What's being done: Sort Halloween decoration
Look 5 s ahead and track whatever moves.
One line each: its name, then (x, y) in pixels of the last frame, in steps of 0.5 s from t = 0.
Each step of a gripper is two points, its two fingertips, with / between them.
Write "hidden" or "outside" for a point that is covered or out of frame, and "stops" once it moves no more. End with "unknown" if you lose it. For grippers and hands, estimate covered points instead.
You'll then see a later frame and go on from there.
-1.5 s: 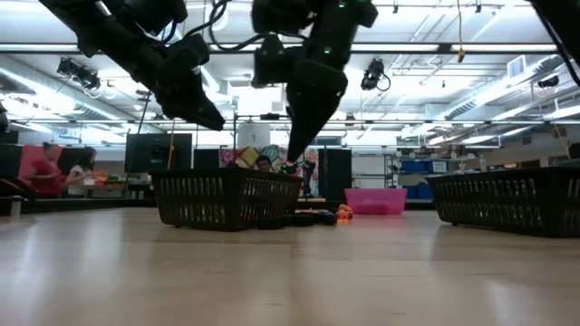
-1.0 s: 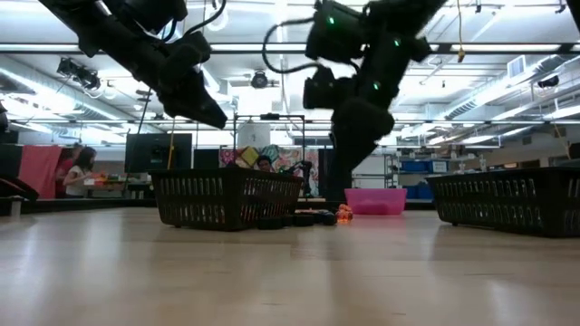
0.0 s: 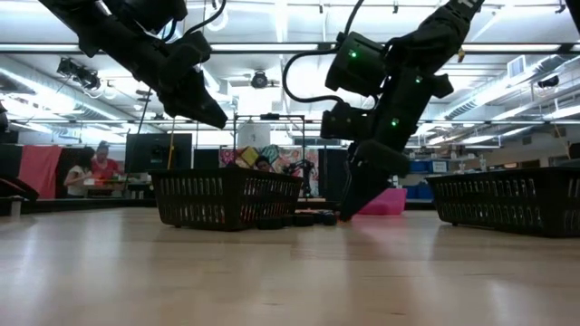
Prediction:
orange pumpkin decoration: hidden hidden hidden (345, 210) (345, 210) (345, 210) (345, 210) (345, 211) hidden (314, 164) (288, 164)
robot's right gripper: (340, 218)/(340, 215) (340, 207)/(341, 205) (286, 148)/(288, 149) (270, 164)/(273, 166) (310, 174)/(314, 170) (331, 190)/(331, 185) (350, 211)/(341, 204) (349, 215)/(341, 210) (350, 212)/(345, 209) (327, 174)/(322, 172) (286, 151)/(281, 153)

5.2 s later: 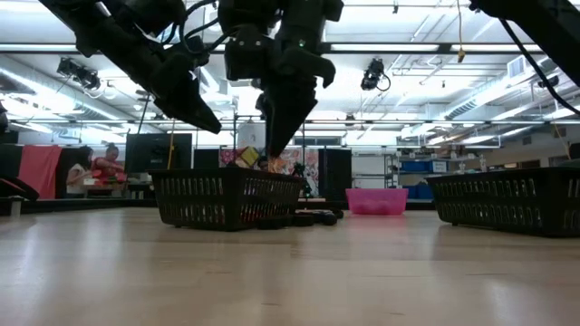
robot's left gripper: (219, 130)/(220, 128) (218, 131)/(220, 129) (239, 158)/(244, 156) (274, 183)/(281, 183) (272, 201)/(279, 202) (273, 214)/(280, 216) (270, 219)/(275, 220) (266, 207)/(268, 207) (281, 169)/(282, 166) (279, 171)/(280, 169) (275, 184)/(281, 181)
robot's right gripper: (275, 151)/(271, 154) (295, 121)/(290, 125) (311, 111)/(310, 113) (315, 106)/(315, 108) (318, 103)/(318, 105) (316, 100)/(316, 102) (316, 100)/(316, 102) (339, 116)/(338, 117) (364, 106)/(364, 106) (367, 104)/(367, 104) (358, 95)/(359, 95)

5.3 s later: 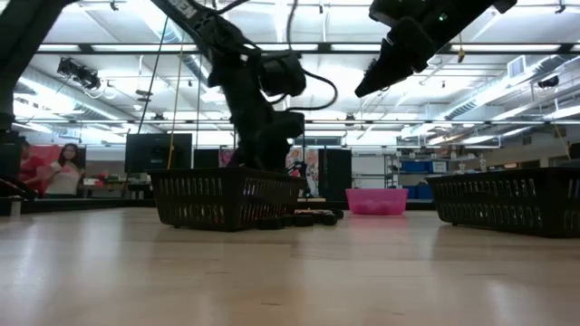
robot's left gripper: (275, 196)/(284, 195) (266, 205)/(274, 207) (251, 205)/(258, 208) (215, 189)/(216, 193) (198, 204)/(201, 208) (196, 207)/(200, 209) (191, 214)/(194, 216) (189, 218)/(191, 220) (200, 208)/(200, 209) (207, 191)/(208, 191) (211, 204)/(210, 206)

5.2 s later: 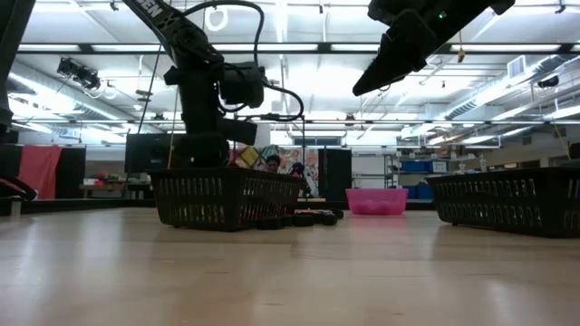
orange pumpkin decoration: hidden hidden hidden hidden (214, 131) (233, 117) hidden hidden (217, 216) stops
robot's left gripper: (218, 202)/(216, 205) (216, 216)/(214, 218) (204, 217)/(203, 218) (183, 203)/(182, 203) (198, 156)/(197, 154) (229, 113)/(228, 107) (243, 151)/(242, 145) (249, 148)/(249, 140) (278, 163)/(285, 157) (278, 192)/(286, 191) (295, 189)/(302, 189)
robot's right gripper: (354, 90)/(354, 93) (354, 90)/(354, 93) (354, 90)/(354, 93) (352, 88)/(352, 90) (353, 90)/(354, 92) (356, 92)/(356, 94) (357, 93)/(357, 95) (361, 96)/(361, 98) (382, 109)/(381, 108) (379, 104)/(379, 106) (377, 102)/(377, 104)

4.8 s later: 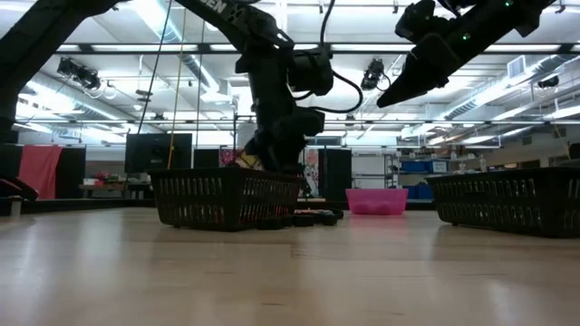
orange pumpkin decoration: (217, 216) (217, 216) (212, 216) (206, 217) (201, 217) (195, 217) stops
black plastic basket: (226, 199) (226, 199) (222, 199) (217, 199) (212, 199) (208, 199) stops
robot's left gripper: (283, 191)/(291, 190) (293, 197)/(297, 199) (297, 203)/(297, 206) (294, 218)/(292, 223) (289, 220)/(287, 224) (291, 198)/(290, 199) (283, 133)/(282, 129) (230, 164)/(224, 161) (297, 159)/(298, 156) (310, 194)/(315, 195) (303, 209)/(303, 213)
robot's right gripper: (377, 104)/(378, 105) (375, 99)/(375, 102) (375, 98)/(375, 101) (375, 98)/(375, 101) (375, 98)/(375, 101) (376, 99)/(376, 102) (379, 102)/(378, 105) (380, 100)/(378, 104) (380, 100)/(379, 104) (391, 88)/(390, 93) (393, 87)/(390, 91)

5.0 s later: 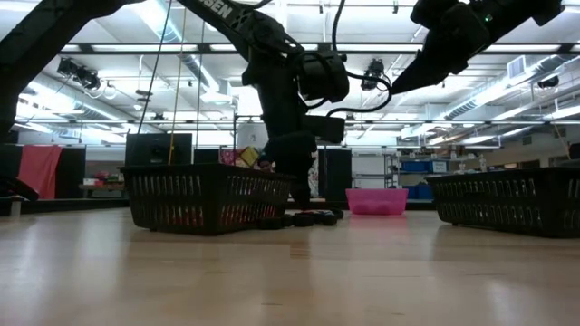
small orange decoration: (306, 213) (296, 213) (293, 214) (294, 212) (297, 206) (276, 162) hidden hidden hidden hidden hidden
robot's left gripper: (303, 209)/(303, 213) (292, 198)/(289, 200) (295, 214)/(292, 216) (297, 219)/(295, 222) (296, 213)/(295, 215) (276, 161)/(275, 160) (226, 171)/(217, 167) (321, 89)/(317, 82) (312, 60)/(308, 55) (267, 48)/(264, 41) (263, 24)/(259, 13)
robot's right gripper: (393, 87)/(390, 91) (392, 86)/(390, 91) (391, 85)/(389, 90) (392, 85)/(390, 90) (392, 86)/(390, 90) (392, 86)/(390, 90) (392, 85)/(390, 90) (389, 73)/(387, 79) (346, 105)/(349, 108) (332, 179)/(329, 176) (342, 208)/(330, 204)

